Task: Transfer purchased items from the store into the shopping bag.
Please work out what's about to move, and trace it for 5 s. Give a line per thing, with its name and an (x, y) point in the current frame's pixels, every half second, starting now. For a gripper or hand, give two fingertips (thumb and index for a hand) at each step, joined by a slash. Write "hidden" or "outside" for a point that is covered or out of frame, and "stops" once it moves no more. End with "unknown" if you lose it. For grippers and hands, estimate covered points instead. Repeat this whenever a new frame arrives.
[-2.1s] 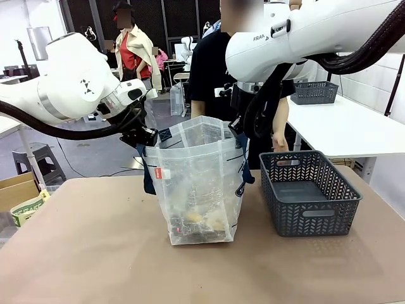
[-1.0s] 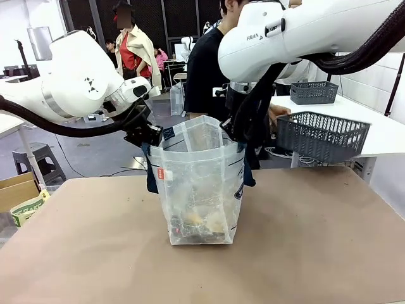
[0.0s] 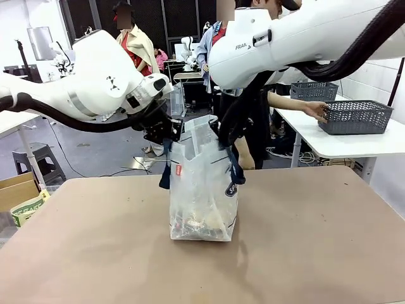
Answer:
dark gray perforated plastic basket: (314, 92) (314, 92) (314, 92) (314, 92) (314, 92) (314, 92) (313, 93) (313, 97) (321, 104) (333, 105) (333, 105)
hand on the left: (253, 168)/(250, 174) (259, 168)/(256, 174) (260, 168)/(257, 174) (260, 168)/(256, 174) (261, 168)/(257, 174) (264, 168)/(260, 174) (263, 168)/(259, 174) (262, 168)/(258, 174) stops
hand on the right: (328, 105)/(327, 122) (332, 108)/(329, 125) outside outside outside outside outside (299, 90)/(303, 97) (310, 96)/(309, 104) (321, 98)/(319, 105) (321, 98)/(319, 105)
robot's left gripper: (179, 151)/(179, 151) (191, 151)/(191, 151) (192, 152)/(192, 152) (196, 152)/(196, 152) (196, 152)/(196, 152) (199, 151)/(199, 151) (206, 146)/(198, 149) (212, 140)/(193, 146) (213, 138)/(190, 145) (216, 139)/(192, 146) (213, 154)/(190, 158)
robot's right gripper: (228, 150)/(227, 150) (214, 149)/(214, 149) (214, 148)/(214, 148) (212, 150)/(211, 150) (209, 146)/(209, 146) stops

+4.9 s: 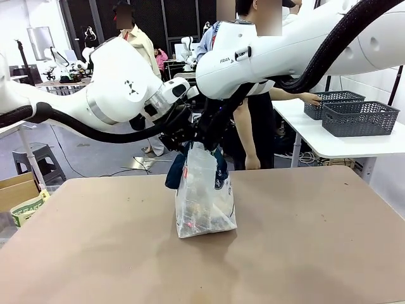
translucent shopping bag with navy handles: (203, 185) (203, 185) (203, 185) (203, 184) (203, 183) (203, 182) (203, 182) (203, 182) (203, 182) (199, 173) (177, 164)
hand on the left: (259, 168)/(256, 174) (259, 168)/(256, 174) (259, 168)/(255, 174) (261, 169)/(257, 175) (266, 171)/(263, 177) (270, 173)/(266, 179) (252, 174)/(247, 179) (236, 167)/(233, 171) (234, 163)/(230, 168) stops
hand on the right: (321, 98)/(319, 105) outside outside outside outside outside outside (227, 151)/(231, 160) (228, 154)/(233, 159) (229, 156)/(236, 160) (231, 157)/(238, 160)
robot's left gripper: (214, 152)/(191, 157) (209, 154)/(190, 157) (201, 154)/(194, 155) (197, 153)/(196, 153) (197, 153)/(196, 154) (197, 154)/(196, 154) (197, 154)/(196, 154) (197, 154)/(196, 154) (197, 154)/(196, 154) (192, 145)/(191, 145) (175, 131)/(174, 131)
robot's right gripper: (209, 146)/(208, 146) (209, 146)/(208, 146) (208, 146)/(207, 146) (205, 147)/(205, 147) (205, 143)/(202, 142) (219, 131)/(203, 127) (237, 124)/(215, 120) (255, 122)/(244, 123) stops

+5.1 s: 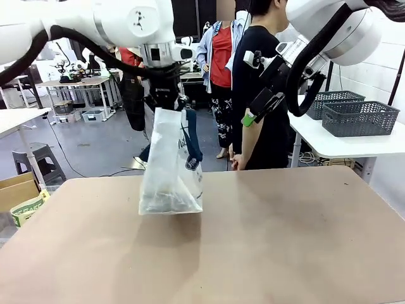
translucent shopping bag with navy handles: (171, 163) (138, 158) (108, 156) (94, 163) (93, 168) (80, 170) (59, 171) (47, 178) (39, 184) (30, 186) (33, 190)
robot's left gripper: (170, 128)/(170, 128) (144, 112)/(144, 111) (100, 123)/(100, 123) (85, 134)/(84, 134) (85, 138)/(85, 138) (65, 138)/(64, 138) (43, 143)/(42, 142) (30, 155)/(30, 155) (20, 158)/(20, 158) (13, 160)/(13, 160) (18, 168)/(17, 167)

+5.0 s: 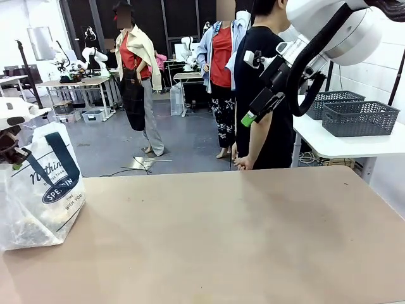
robot's left gripper: (18, 168)/(17, 167) (17, 167)/(17, 167) (20, 168)/(14, 166) (23, 163)/(2, 156) (28, 159)/outside (35, 152)/(6, 141) (61, 134)/(45, 121) (89, 134)/(90, 117) (96, 138)/(99, 120) stops

